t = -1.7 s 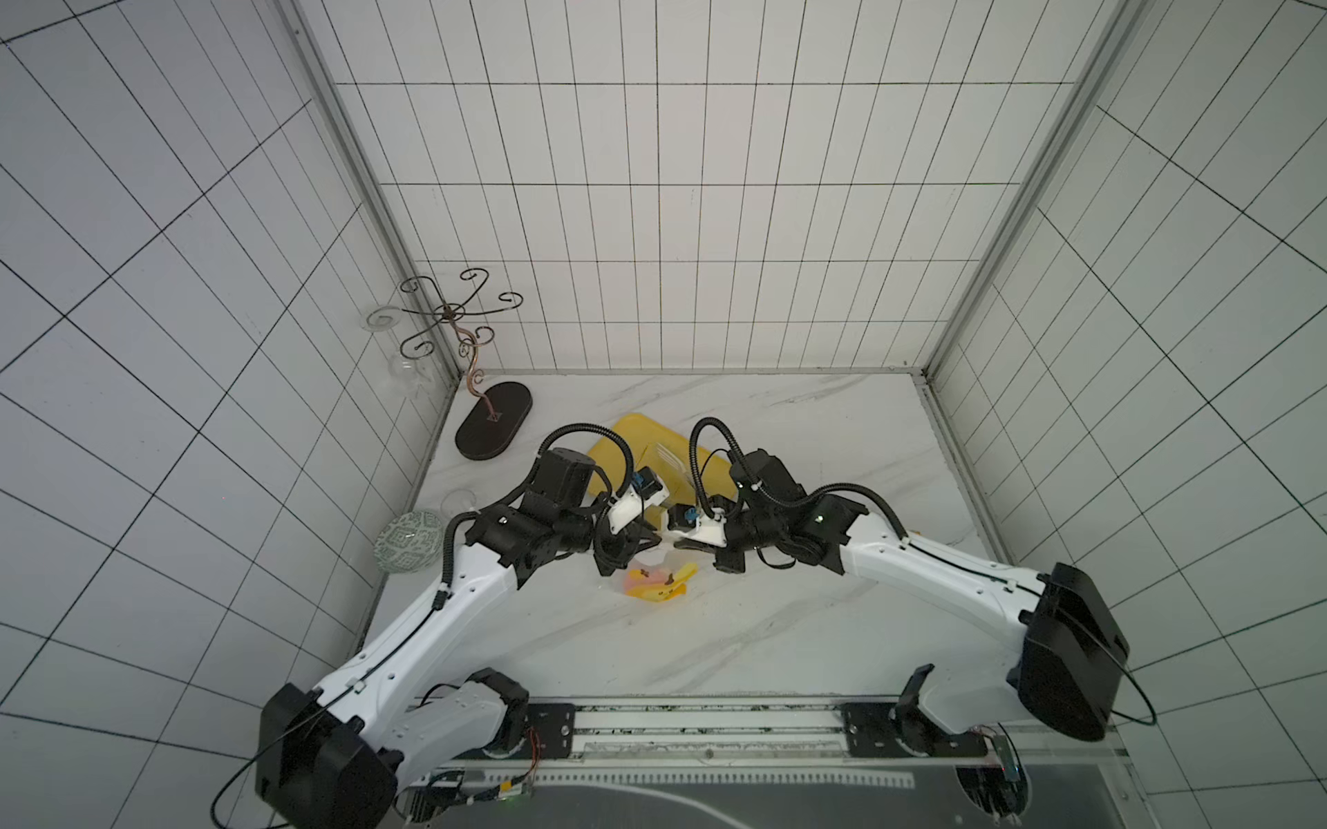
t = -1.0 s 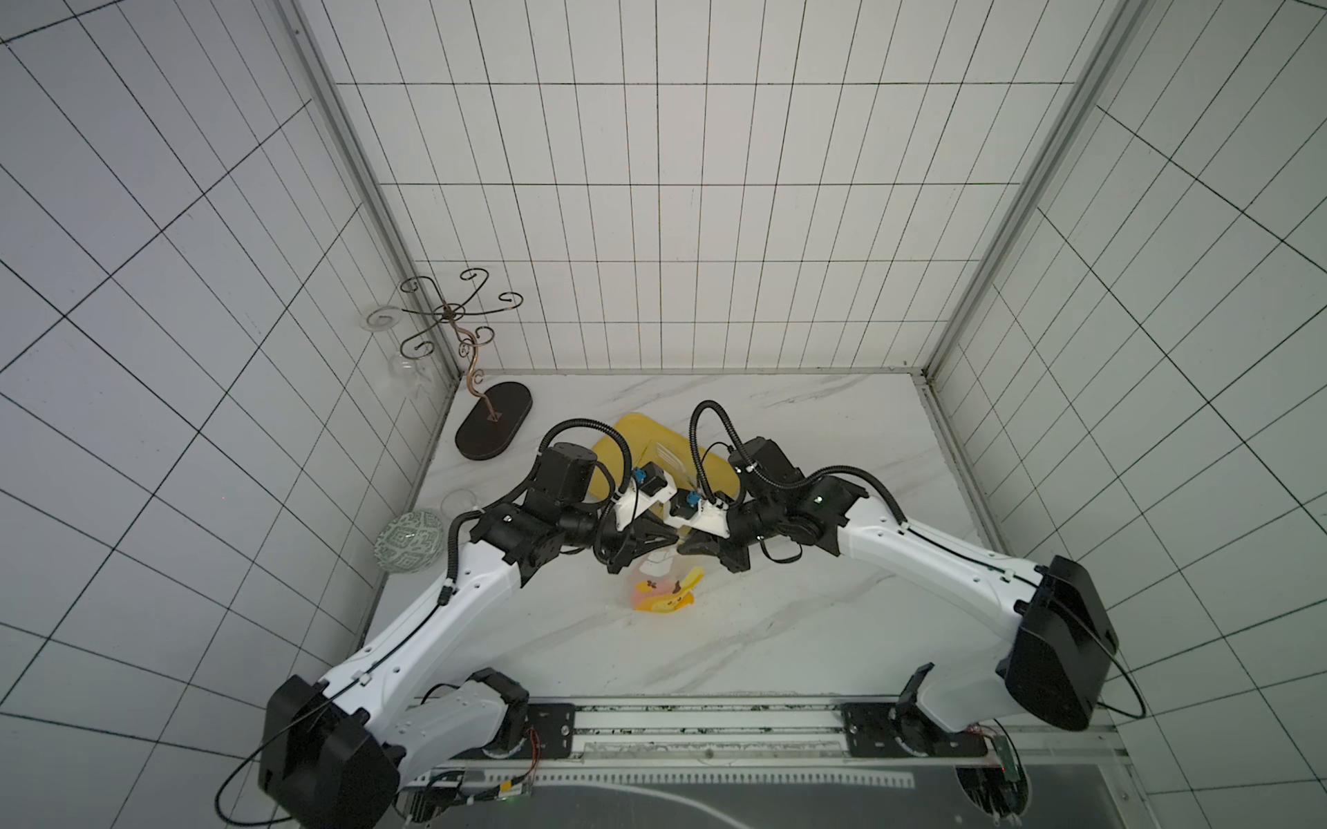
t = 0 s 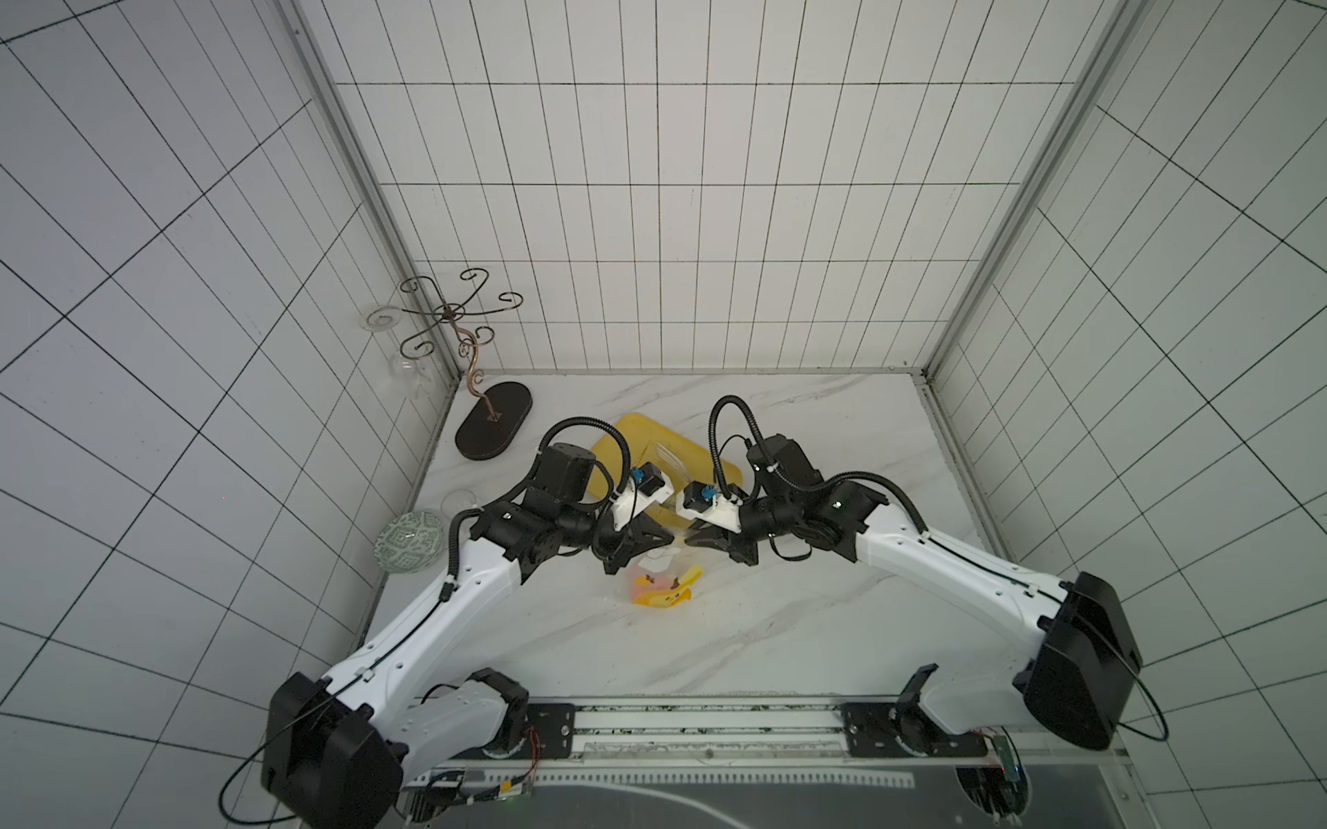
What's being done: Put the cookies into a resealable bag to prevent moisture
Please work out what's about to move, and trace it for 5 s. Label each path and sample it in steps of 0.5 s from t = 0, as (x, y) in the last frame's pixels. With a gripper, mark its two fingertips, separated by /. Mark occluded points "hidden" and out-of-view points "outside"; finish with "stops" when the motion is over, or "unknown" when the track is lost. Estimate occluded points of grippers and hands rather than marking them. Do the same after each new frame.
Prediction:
clear resealable bag with yellow print and cookies: (661, 572) (662, 570) (663, 568) (667, 568) (680, 568) (705, 566) stops
robot's left gripper: (671, 538)/(671, 539) (669, 536)/(669, 536) (667, 535)/(667, 535) (666, 534)/(666, 534) (666, 537)/(666, 537) (677, 528)/(681, 542) (694, 517)/(701, 551) (693, 534)/(699, 565) (694, 551)/(695, 560) (692, 550)/(692, 551) (686, 545)/(686, 546)
robot's right gripper: (687, 541)/(688, 533) (688, 542)/(688, 537) (702, 547)/(703, 540) (722, 547)/(723, 540) (733, 551)/(733, 550) (759, 558)/(759, 558) (750, 557)/(750, 556) (744, 562)/(744, 561) (745, 560)/(745, 560) (752, 556)/(754, 547) (749, 557)/(749, 556)

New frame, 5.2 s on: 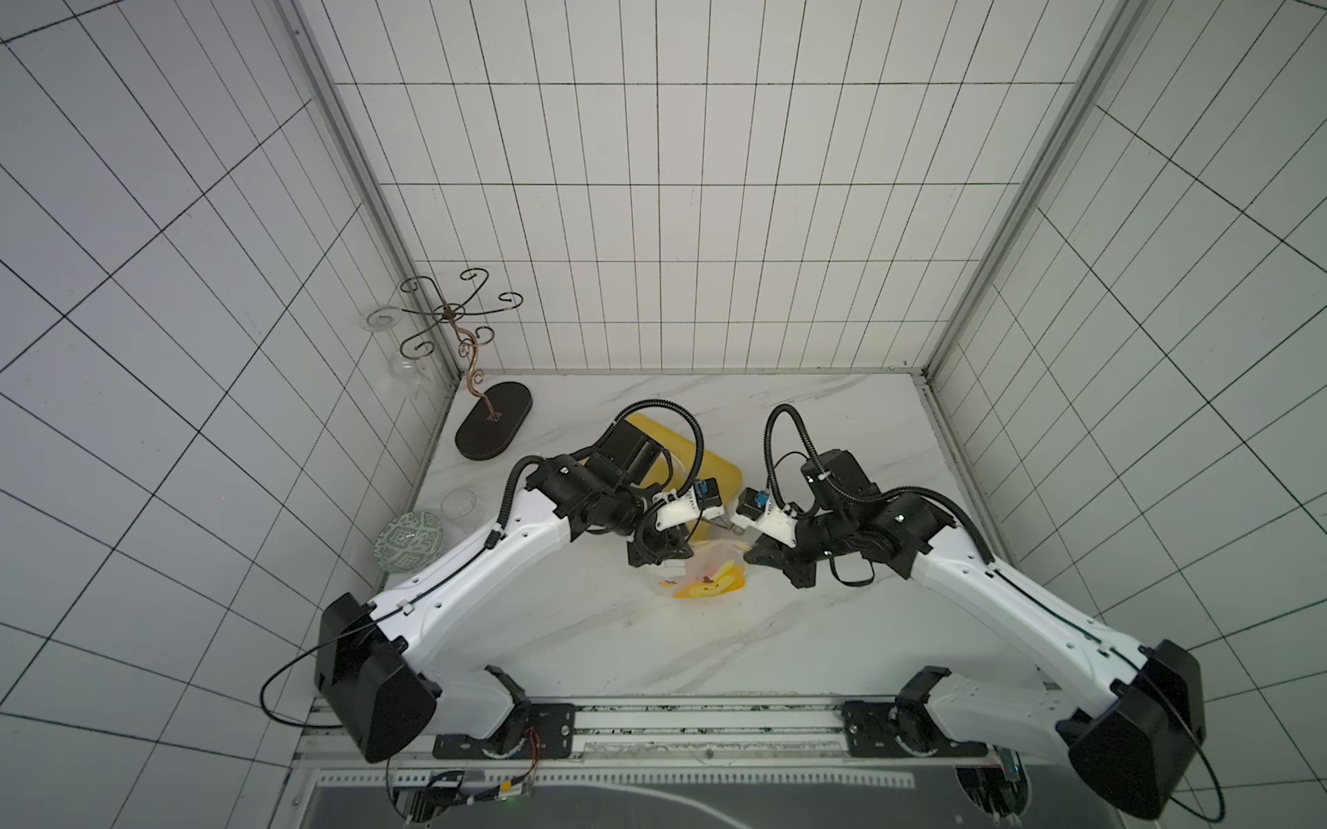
robot's left gripper: (686, 536)/(690, 555) (718, 537)/(721, 561) (721, 535)/(723, 555) (722, 535)/(723, 558) (731, 548)/(731, 548) (724, 559)/(724, 559) (721, 553)/(721, 553) (723, 552)/(723, 553) (714, 559)/(715, 567) (708, 553)/(709, 562) (696, 556)/(696, 561)

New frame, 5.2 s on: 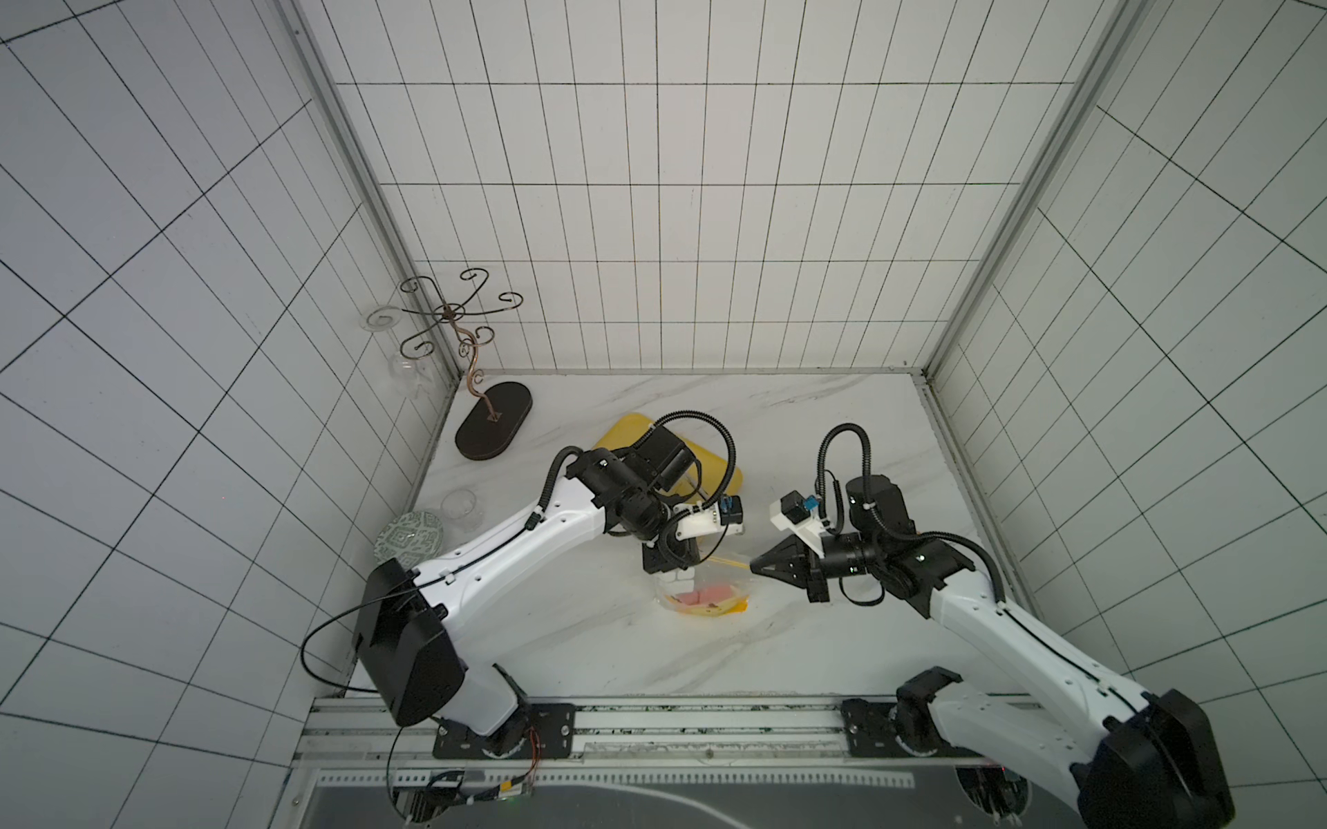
robot's left gripper: (694, 559)/(694, 560) (679, 560)/(680, 562) (681, 560)/(682, 560) (688, 560)/(688, 561) (687, 559)/(687, 560) (687, 558)/(687, 558) (688, 554)/(688, 554) (675, 548)/(677, 555) (638, 481)/(662, 519) (511, 478)/(561, 476) unknown
robot's right gripper: (751, 567)/(751, 566) (757, 566)/(757, 566) (761, 569)/(761, 566) (746, 566)/(746, 555) (740, 565)/(740, 556) (732, 564)/(732, 563) (753, 570)/(754, 565) (761, 567)/(761, 567) (767, 548)/(776, 525) (847, 462)/(896, 455) unknown

